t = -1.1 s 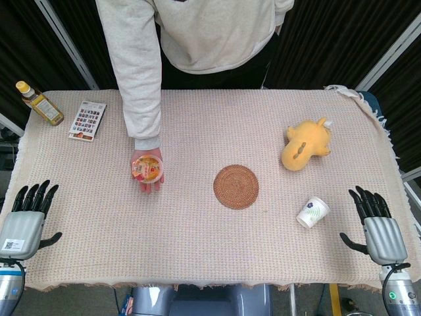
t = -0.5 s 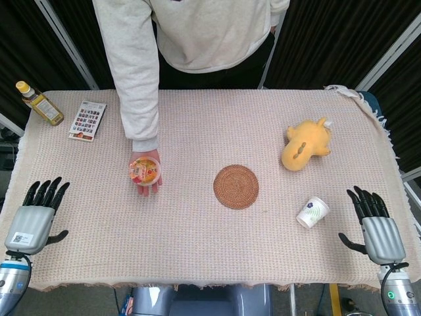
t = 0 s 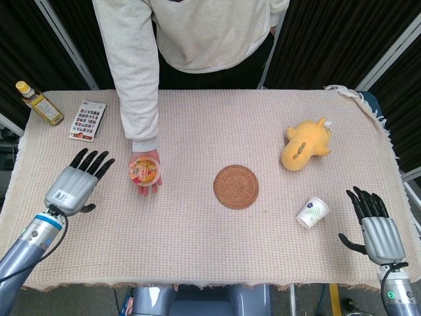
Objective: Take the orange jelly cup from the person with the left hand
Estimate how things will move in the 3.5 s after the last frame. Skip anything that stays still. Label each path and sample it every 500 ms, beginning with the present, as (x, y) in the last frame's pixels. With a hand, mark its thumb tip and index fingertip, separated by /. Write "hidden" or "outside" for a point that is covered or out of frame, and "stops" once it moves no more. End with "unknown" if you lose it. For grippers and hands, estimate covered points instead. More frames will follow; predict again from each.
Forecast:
orange jelly cup: (145, 171) (145, 172) (145, 172) (147, 173) (148, 172) (131, 181) (102, 196) (106, 198)
left robot hand: (95, 205)/(114, 159) (127, 194)/(152, 155) (145, 189)/(166, 153) (145, 189)/(164, 161) (150, 188)/(167, 159) (135, 196)/(149, 168) (106, 211)/(117, 184) (99, 215)/(113, 180)
person's hand: (131, 179)/(140, 194) (131, 180)/(139, 195) (132, 181)/(140, 196) (133, 183)/(142, 198) (136, 185)/(144, 200) (138, 185)/(146, 199) stops

